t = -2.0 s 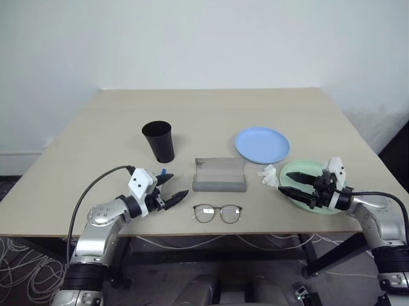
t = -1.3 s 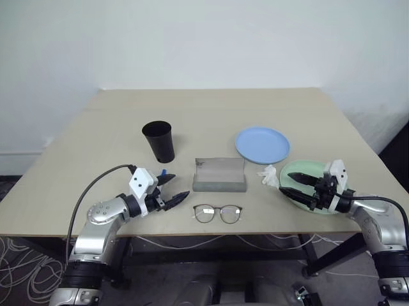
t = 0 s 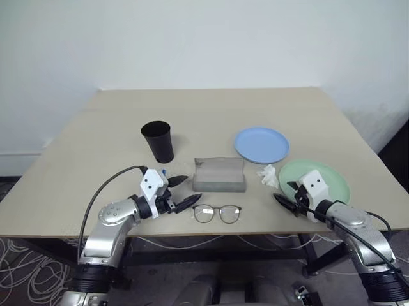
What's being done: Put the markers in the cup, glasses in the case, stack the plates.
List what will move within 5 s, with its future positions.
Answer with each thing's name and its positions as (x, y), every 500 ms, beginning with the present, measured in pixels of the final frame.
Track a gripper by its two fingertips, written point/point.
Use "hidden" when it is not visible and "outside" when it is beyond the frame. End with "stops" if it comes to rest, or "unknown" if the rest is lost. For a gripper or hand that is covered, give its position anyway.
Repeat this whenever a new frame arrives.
green plate: (314, 185) (316, 184) (309, 163) (301, 139) (281, 128) (257, 140) (254, 143) stops
crumpled white tissue: (269, 176) (269, 176) (267, 176) (265, 176) (264, 176) (264, 176) (262, 176) (262, 175) (262, 166) (262, 148) (261, 133)
left gripper: (188, 177)/(202, 194) (196, 178)/(210, 195) (199, 176)/(213, 195) (202, 175)/(215, 193) stops
right gripper: (287, 182)/(273, 194) (284, 187)/(276, 192) (279, 171)/(275, 174) (275, 150)/(272, 153) (262, 140)/(259, 144) (246, 144)/(243, 151) (260, 135)/(250, 149) (272, 157)/(258, 171) (270, 162)/(258, 173) (269, 149)/(259, 157) (266, 137)/(260, 142)

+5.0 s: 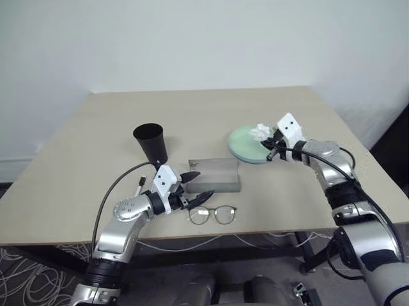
crumpled white tissue: (261, 133) (259, 147) (259, 150) stops
dark-framed eyeglasses: (211, 214) (211, 214) (211, 214) (212, 214) (213, 213) (213, 210) (213, 210) (215, 208) (216, 171) (216, 165) (216, 170)
left gripper: (201, 172)/(214, 191) (200, 173)/(214, 191) (202, 180)/(211, 201) (207, 189)/(208, 214) (209, 198)/(208, 217) (215, 203)/(215, 211) (216, 203)/(215, 207) (217, 202)/(216, 205) (218, 164)/(217, 168) (218, 153)/(218, 159) (219, 149)/(221, 159)
right gripper: (266, 137)/(260, 142) (267, 138)/(256, 148) (267, 154)/(258, 170) (254, 178)/(248, 198) (250, 178)/(243, 196) (249, 179)/(241, 196) (249, 179)/(240, 197) (250, 179)/(241, 196) (256, 174)/(246, 191) stops

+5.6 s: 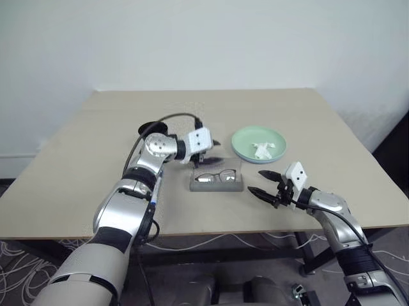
blue-capped marker: (156, 189) (156, 189) (156, 189) (156, 189) (156, 189) (156, 189) hidden hidden (160, 187) (169, 164) (166, 132)
left gripper: (220, 143)/(224, 159) (216, 142)/(219, 153) (212, 159)/(214, 166) (208, 171)/(209, 175) (199, 167)/(202, 171) (169, 163)/(179, 165) (157, 168)/(170, 170) (156, 172)/(168, 174) (158, 173)/(164, 174) (170, 148)/(175, 149) (167, 116)/(172, 117)

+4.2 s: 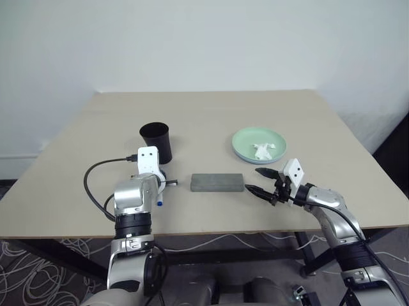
blue-capped marker: (160, 187) (175, 149) (160, 121) (156, 128) (157, 141) (157, 142) (157, 142) (157, 142) (157, 142) hidden hidden
black-capped marker: hidden hidden hidden hidden (135, 191) (135, 191) (136, 190) (138, 188) (139, 185) (154, 158) (162, 125)
left gripper: (158, 172)/(162, 173) (178, 133)/(183, 134) (159, 105)/(165, 106) (147, 97)/(162, 98) (132, 102)/(152, 102) (116, 133)/(135, 135) (121, 166)/(137, 168) (130, 174)/(144, 175) (137, 172)/(145, 172) (158, 143)/(163, 144) (167, 106)/(172, 107)

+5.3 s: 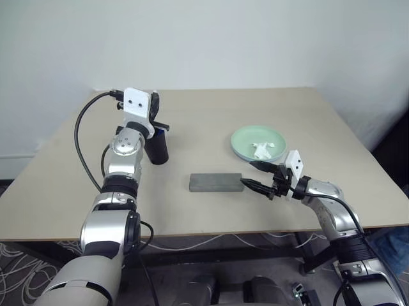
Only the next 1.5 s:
black-capped marker: (152, 113) (152, 124) (152, 133) (151, 143)
left gripper: (153, 92)/(157, 93) (159, 109)/(166, 113) (166, 129)/(176, 137) (173, 149)/(185, 161)
right gripper: (249, 163)/(240, 179) (253, 162)/(244, 179) (258, 162)/(249, 179) (263, 162)/(254, 179)

